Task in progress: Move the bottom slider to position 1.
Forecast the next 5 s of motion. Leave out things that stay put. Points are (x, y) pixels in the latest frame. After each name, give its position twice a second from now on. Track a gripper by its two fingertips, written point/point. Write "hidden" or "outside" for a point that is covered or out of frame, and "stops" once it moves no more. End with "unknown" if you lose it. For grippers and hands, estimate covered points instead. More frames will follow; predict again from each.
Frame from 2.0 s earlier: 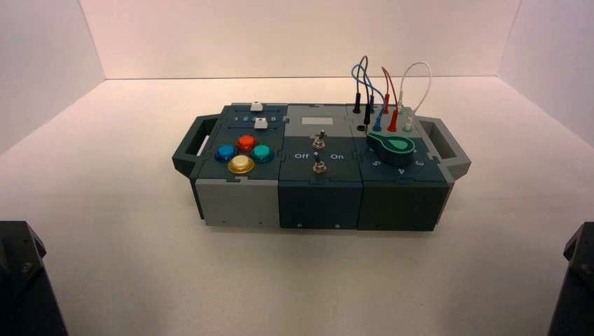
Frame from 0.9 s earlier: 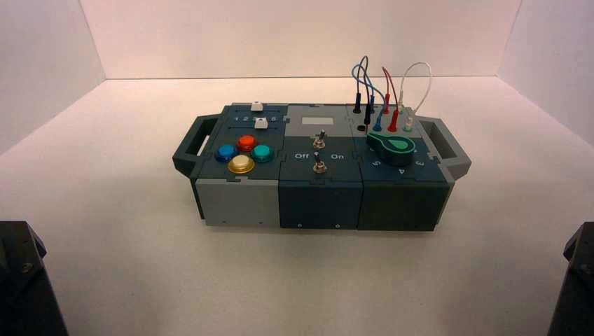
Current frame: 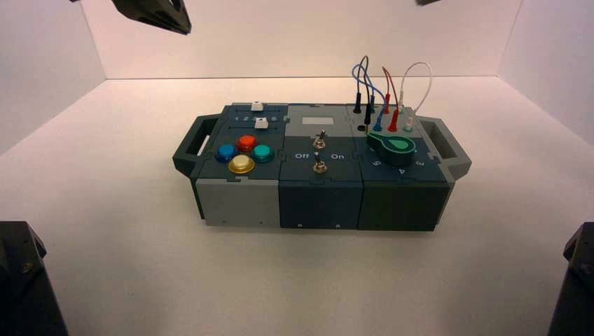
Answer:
white slider knob: (261, 123) (261, 123) (261, 123) (261, 123) (261, 123) (261, 123) (260, 123) (257, 123) (249, 123) (242, 123) (238, 123)
robot's left gripper: (178, 11)/(178, 11) (233, 54)/(233, 53) (255, 82)/(256, 82) (271, 105)/(271, 105) (271, 116)/(271, 116) (277, 108)/(278, 108) (284, 114)/(285, 114) (272, 115)/(272, 115) (261, 117)/(262, 117) (256, 118)/(256, 118) (248, 117)/(249, 117)
robot's right gripper: outside (392, 24)/(392, 24) (384, 41)/(384, 41) (375, 54)/(375, 54) (373, 52)/(373, 52) (373, 52)/(373, 52) (375, 49)/(375, 49) (375, 53)/(375, 53) (364, 66)/(364, 66) (352, 90)/(352, 90) (326, 104)/(326, 104)

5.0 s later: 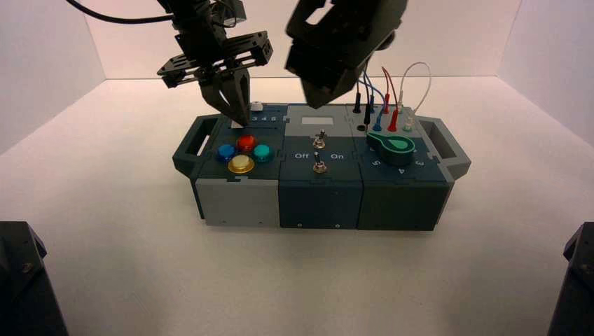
robot's left gripper: (248, 117)/(249, 117) (248, 118)/(248, 118) (243, 118)/(243, 118) (223, 120)/(223, 120) (213, 118)/(213, 118) (234, 108)/(235, 108) (238, 109)/(238, 109) (247, 116)/(248, 116) (243, 117)/(243, 117) (241, 117)/(241, 117) (239, 108)/(239, 108)
robot's right gripper: (326, 104)/(326, 104) (311, 108)/(311, 107) (305, 101)/(306, 100) (303, 101)/(303, 101) (299, 102)/(300, 101) (294, 96)/(295, 96) stops

